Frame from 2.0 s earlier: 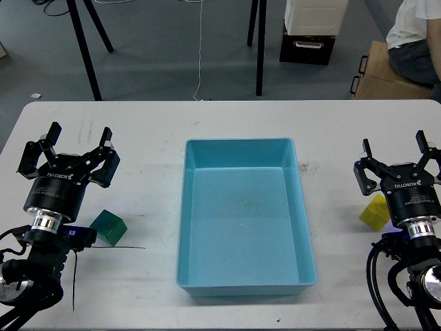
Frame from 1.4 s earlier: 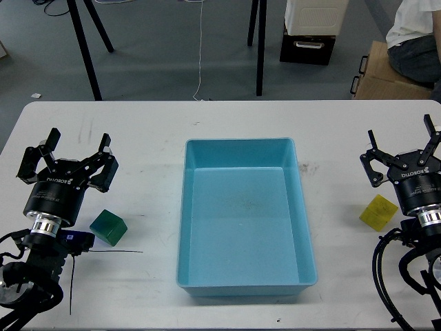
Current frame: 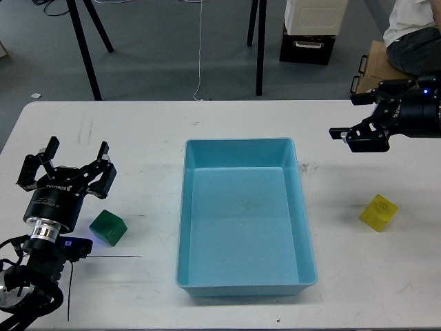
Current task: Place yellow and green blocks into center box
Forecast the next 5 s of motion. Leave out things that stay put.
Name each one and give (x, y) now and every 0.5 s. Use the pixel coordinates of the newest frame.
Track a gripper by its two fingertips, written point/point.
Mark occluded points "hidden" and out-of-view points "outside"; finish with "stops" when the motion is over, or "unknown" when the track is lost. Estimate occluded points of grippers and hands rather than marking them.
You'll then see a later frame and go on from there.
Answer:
yellow block: (378, 212) (378, 212) (378, 212) (378, 210) (377, 208) (378, 183) (295, 95) (242, 164) (243, 212) (239, 210) (239, 210)
robot's left gripper: (61, 140)/(107, 145) (61, 139)/(107, 145) (61, 140)/(107, 145) (62, 141)/(107, 147) (62, 142)/(107, 147) (61, 143)/(106, 148) (59, 142)/(105, 147) (54, 135)/(100, 140) (52, 129)/(99, 134) (0, 74)/(48, 106) (24, 63)/(22, 89)
robot's right gripper: (338, 138)/(358, 107) (392, 213)/(411, 185) (390, 224)/(408, 195) (372, 226)/(389, 198) (365, 227)/(377, 205) (371, 197)/(372, 194) (296, 94)/(297, 91) (234, 177)/(235, 173) (241, 226)/(243, 188) (204, 147)/(220, 114) outside/(161, 1)

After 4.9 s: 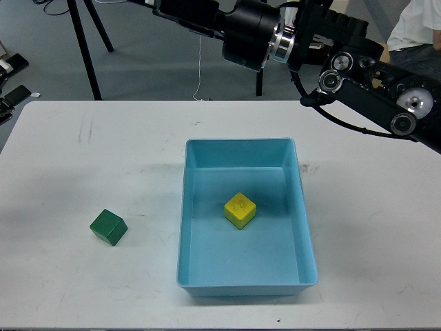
green block: (108, 228) (108, 228) (108, 228) (108, 228) (108, 228) (110, 229) (112, 230) (123, 132) (235, 131) (256, 179) (251, 195)
robot's left gripper: (12, 56)/(20, 88) (79, 105)/(51, 93) (130, 160)/(106, 130) (125, 215)/(107, 183) (115, 223)/(95, 194) (120, 227)/(105, 207) (119, 223)/(115, 217) (109, 117)/(105, 111) (255, 129)/(253, 120) (274, 190)/(273, 181) (263, 196)/(259, 180)
robot's right gripper: outside/(153, 6) outside (435, 50)/(407, 78) (437, 64)/(410, 92) (439, 64)/(412, 92) outside/(416, 91) outside/(417, 90) outside/(440, 99) outside outside outside

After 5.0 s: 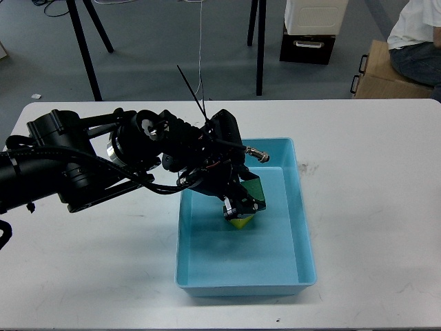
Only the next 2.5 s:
robot's left gripper: (263, 196)/(259, 180) (257, 200)/(248, 169) (251, 179)/(236, 143) (221, 41)/(201, 46) (80, 32)/(115, 68) (71, 113)/(117, 122)
robot's right gripper: outside outside outside (439, 52)/(408, 82) (435, 56)/(381, 76) (437, 112)/(386, 121)

